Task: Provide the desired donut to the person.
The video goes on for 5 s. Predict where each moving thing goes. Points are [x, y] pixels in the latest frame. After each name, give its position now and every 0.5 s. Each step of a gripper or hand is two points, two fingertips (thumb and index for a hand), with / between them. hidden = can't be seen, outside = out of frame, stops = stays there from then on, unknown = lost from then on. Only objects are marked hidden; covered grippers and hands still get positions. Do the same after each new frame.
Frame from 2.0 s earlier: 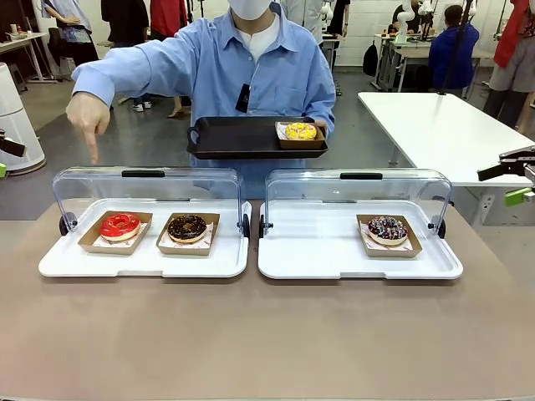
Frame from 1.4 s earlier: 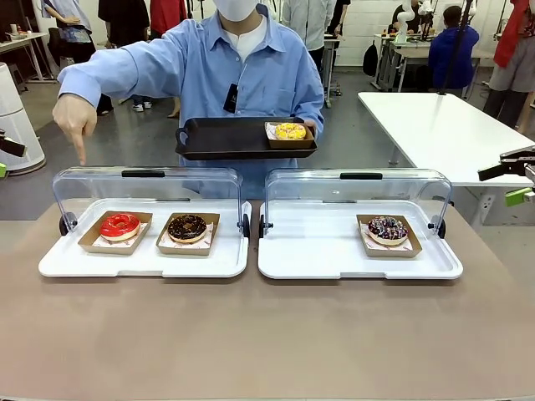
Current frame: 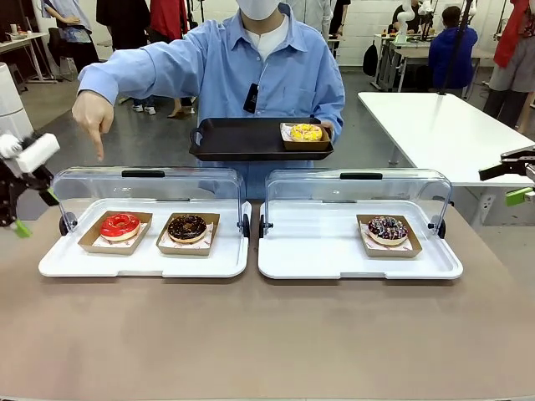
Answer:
red glazed donut in paper box: [116, 231] [116, 231] [116, 231] [116, 231] [116, 231] [116, 231] [116, 231] [116, 231] [116, 232] [114, 234] [102, 233]
hand on the left: [105, 132]/[101, 160] [106, 131]/[101, 159] [106, 132]/[100, 160] [104, 132]/[99, 160] [105, 134]/[100, 162] [105, 136]/[101, 164] [104, 137]/[100, 164] [103, 137]/[98, 164] [105, 136]/[100, 161] [133, 130]/[125, 147] [187, 128]/[185, 145]
robot's left gripper: [29, 240]/[57, 211] [43, 259]/[69, 230] [43, 260]/[69, 231] [47, 264]/[77, 235] [61, 270]/[89, 243] [70, 263]/[96, 236] [71, 265]/[95, 239] [83, 261]/[91, 252] [89, 255]/[91, 253] [90, 252]/[90, 252] [73, 249]/[73, 248]

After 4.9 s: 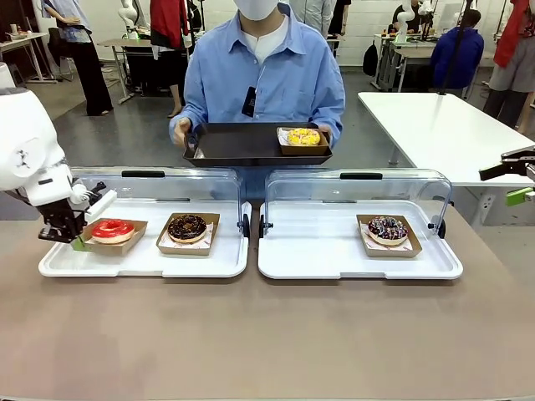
red glazed donut in paper box: [110, 236] [72, 225] [69, 198] [69, 189] [70, 190] [72, 185] [81, 158] [114, 128] [161, 112] [190, 126] [194, 134]
black serving tray: [257, 145] [257, 145] [255, 142] [252, 145] [248, 151] [245, 157] [243, 155] [241, 154] stops
yellow glazed donut in paper box: [303, 140] [302, 140] [301, 139] [301, 142] [302, 149] [302, 154] [300, 152] [298, 150] stops
hand on the left: [186, 129]/[184, 145] [194, 127]/[191, 145] [191, 124]/[189, 142] [184, 126]/[183, 146] [175, 132]/[174, 153] [167, 137]/[167, 159] [166, 136]/[165, 158] stops
robot's left gripper: [81, 249]/[82, 249] [29, 238]/[30, 237] [16, 204]/[17, 203] [21, 205]/[22, 205] [21, 204]/[22, 204] [21, 204]/[22, 204] [18, 185]/[18, 185] [69, 142]/[70, 141] [135, 116]/[136, 115] [181, 145]/[181, 144] [180, 151]/[180, 150]

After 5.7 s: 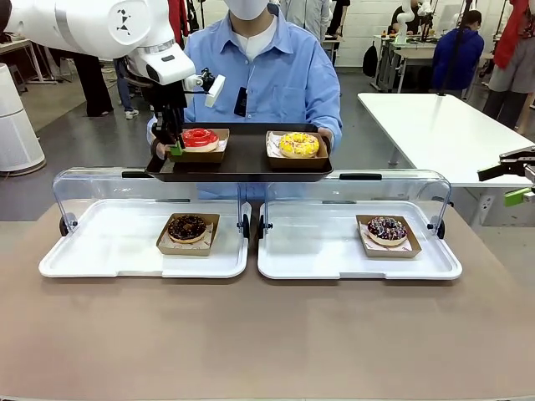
red glazed donut in paper box: [198, 144] [196, 143] [195, 143] [194, 141] [200, 137] [207, 132] [228, 132] [279, 129] [330, 127] [374, 128] [417, 129]
black serving tray: [239, 152] [237, 151] [236, 150] [235, 149] [241, 143] [246, 138] [267, 136] [311, 129] [350, 124] [382, 123] [414, 123]
yellow glazed donut in paper box: [297, 149] [295, 147] [293, 146] [292, 144] [295, 139] [298, 135] [312, 130] [343, 118] [367, 111] [385, 111] [402, 110]
hand on the left: [162, 134]/[161, 155] [160, 134]/[160, 154] [159, 133]/[158, 153] [159, 132]/[159, 151] [166, 126]/[166, 146] [173, 119]/[174, 140] [193, 122]/[195, 140] [247, 127]/[254, 139] [309, 129]/[317, 139] [363, 133]/[370, 141] [418, 137]/[423, 144]
hand on the right: [319, 131]/[324, 149] [317, 130]/[321, 147] [315, 128]/[319, 146] [313, 126]/[318, 144] [316, 123]/[320, 140] [318, 120]/[322, 137] [326, 117]/[331, 131] [345, 105]/[350, 118] [362, 99]/[366, 110] [375, 101]/[378, 110] [388, 102]/[390, 110]
robot's left gripper: [173, 159]/[183, 138] [172, 158]/[183, 135] [170, 159]/[181, 136] [162, 154]/[176, 133] [73, 151]/[99, 128] [43, 178]/[70, 150] [43, 180]/[71, 152] [38, 175]/[60, 149] [24, 149]/[46, 130] outside/[17, 138] outside/[14, 155]

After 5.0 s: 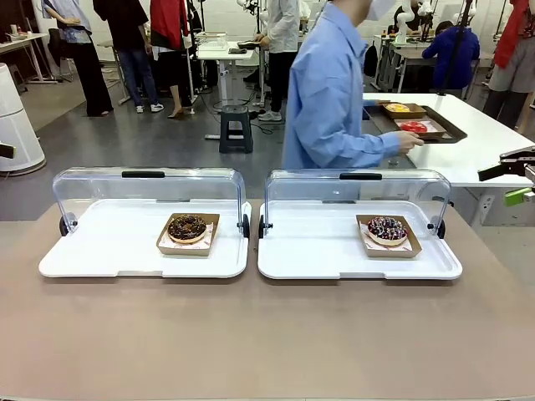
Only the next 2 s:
red glazed donut in paper box: [417, 129] [443, 140] [458, 150] stops
black serving tray: [414, 123] [438, 133] [451, 145] stops
yellow glazed donut in paper box: [402, 110] [424, 120] [436, 130] stops
hand on the left: [418, 137]/[423, 144] [447, 148]/[454, 155] [468, 162]/[474, 172] stops
hand on the right: [388, 102]/[390, 110] [410, 110]/[409, 118] [422, 121]/[420, 128] stops

